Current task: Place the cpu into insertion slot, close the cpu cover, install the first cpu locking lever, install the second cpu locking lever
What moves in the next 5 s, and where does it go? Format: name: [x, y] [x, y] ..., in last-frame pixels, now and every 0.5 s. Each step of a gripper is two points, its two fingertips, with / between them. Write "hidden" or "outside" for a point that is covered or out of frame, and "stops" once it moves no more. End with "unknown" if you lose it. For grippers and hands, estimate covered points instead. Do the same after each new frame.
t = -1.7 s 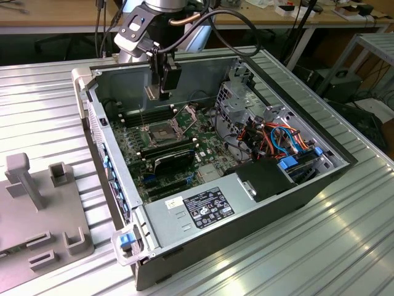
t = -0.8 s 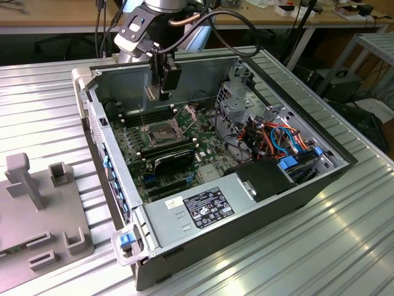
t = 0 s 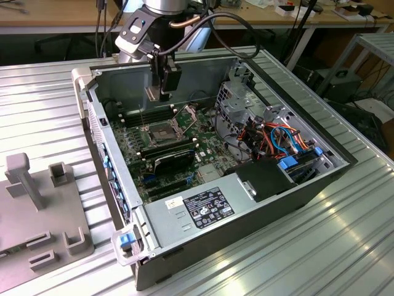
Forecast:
square silver CPU: [158, 92] [159, 93] [159, 94] [159, 95] [159, 96] [160, 99] [161, 101] [162, 102] stops
gripper: [164, 100]/[158, 87] [165, 101]/[158, 88] [165, 102]/[158, 89] [165, 102]/[159, 90] [165, 103]/[159, 90] [165, 105]/[159, 93] [166, 107]/[159, 95] [168, 110]/[160, 97] stops

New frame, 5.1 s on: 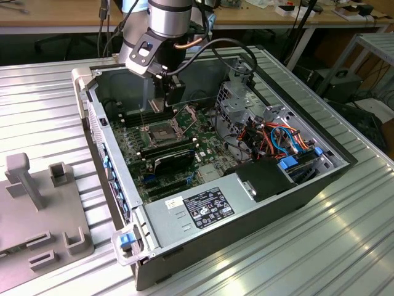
square silver CPU: [163, 104] [163, 105] [163, 105] [163, 105] [163, 105] [163, 107] [162, 109] [162, 113] [162, 116] stops
gripper: [168, 111]/[160, 98] [168, 112]/[160, 99] [168, 112]/[160, 100] [168, 112]/[160, 100] [168, 112]/[160, 100] [168, 112]/[160, 100] [167, 115]/[160, 103] [167, 120]/[160, 108] [167, 123]/[160, 111] stops

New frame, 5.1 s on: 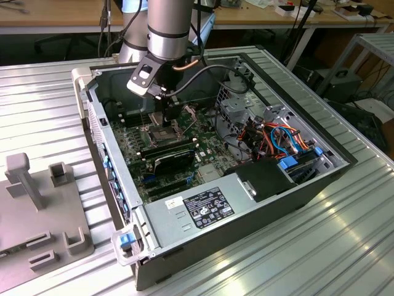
square silver CPU: [161, 118] [161, 119] [162, 121] [162, 124] [163, 125] [163, 126] [163, 128] stops
gripper: [167, 124]/[160, 112] [167, 124]/[160, 112] [167, 126]/[160, 114] [167, 129]/[160, 117] [167, 130]/[160, 118] [168, 131]/[161, 119] [168, 133]/[161, 121] stops

